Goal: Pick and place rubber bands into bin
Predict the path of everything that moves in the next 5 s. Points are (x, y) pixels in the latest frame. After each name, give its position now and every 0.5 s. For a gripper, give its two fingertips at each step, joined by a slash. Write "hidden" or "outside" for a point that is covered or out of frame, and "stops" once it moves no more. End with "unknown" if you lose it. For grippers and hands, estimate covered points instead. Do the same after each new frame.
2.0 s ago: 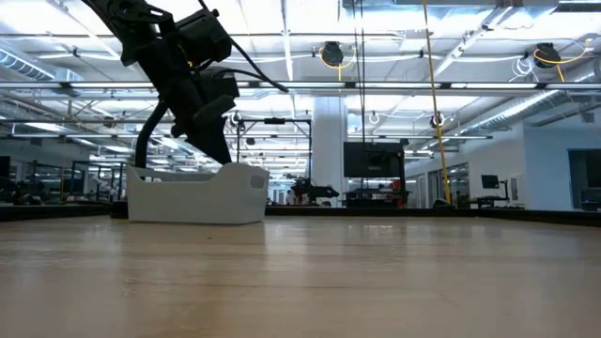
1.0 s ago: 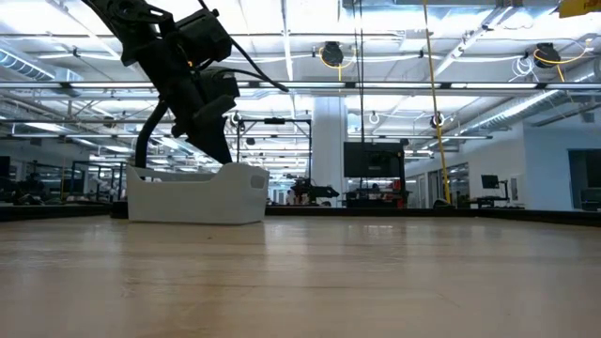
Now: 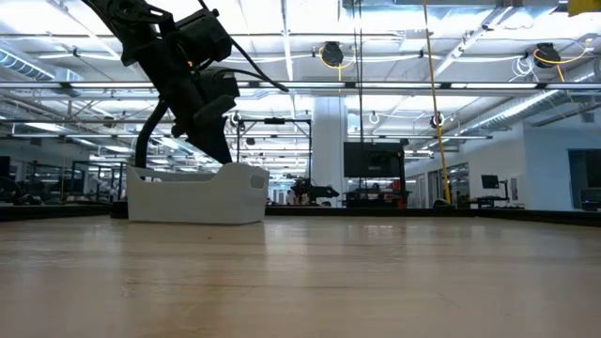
blue rubber band: hidden hidden hidden (552, 121) (433, 58) (398, 93) (362, 128) (344, 126) (330, 115) (319, 105) (320, 98)
robot's left gripper: (229, 163)/(231, 163) (229, 163)/(231, 163) (230, 162)/(232, 162) (235, 159)/(237, 159) (235, 159)/(237, 158) (271, 125)/(271, 123) (289, 81)/(288, 77) (289, 74)/(287, 70) (292, 80)/(287, 65) (296, 72)/(294, 49) (322, 63)/(320, 44)
robot's right gripper: outside outside outside (492, 92)/(491, 92) (404, 11)/(404, 11) (357, 40)/(357, 40) (333, 93)/(333, 93) (329, 93)/(329, 93) (329, 92)/(329, 92) (321, 48)/(321, 48) (320, 40)/(320, 40)

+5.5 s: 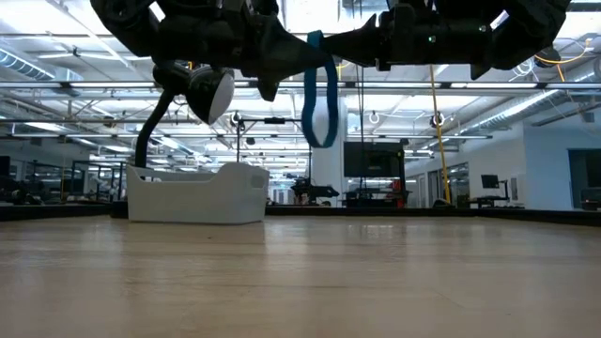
blue rubber band: (320, 91) (324, 93) (321, 95) (319, 106) (300, 119) (259, 84) (224, 101) (206, 155) hidden hidden hidden
robot's left gripper: (326, 59)/(326, 56) (325, 60)/(325, 59) (325, 62)/(324, 62) (324, 63)/(324, 62) (316, 72)/(316, 72) (281, 44)/(281, 43) (236, 51)/(236, 51) (235, 124)/(235, 124) (231, 173)/(231, 173) (229, 179)/(231, 180) (218, 185)/(221, 186)
robot's right gripper: (321, 46)/(321, 46) (321, 49)/(321, 49) (321, 49)/(321, 49) (322, 49)/(321, 50) (340, 75)/(336, 75) (371, 89)/(364, 91) (371, 88)/(363, 90) (369, 84)/(362, 86) stops

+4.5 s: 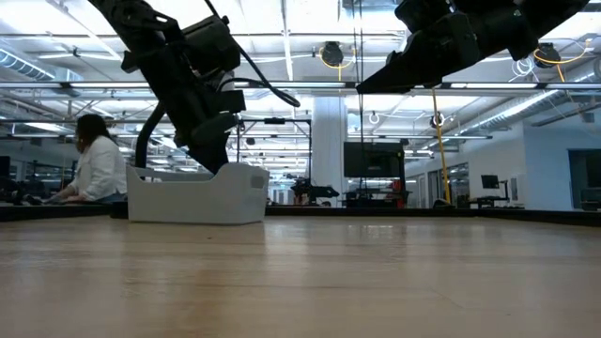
robot's left gripper: (229, 179)/(231, 180) (218, 185)/(221, 186) (221, 182)/(223, 182) (223, 163)/(227, 163) (201, 85)/(205, 80) (165, 89)/(167, 81) (147, 81)/(148, 72) (149, 90)/(150, 82) (153, 114)/(155, 108) stops
robot's right gripper: (369, 84)/(362, 87) (369, 84)/(362, 87) (369, 85)/(362, 87) (379, 86)/(372, 88) (444, 66)/(433, 72) (470, 58)/(459, 68) (483, 53)/(470, 63) (475, 61)/(463, 71) (474, 70)/(462, 79) (475, 83)/(463, 89) (474, 83)/(462, 88)

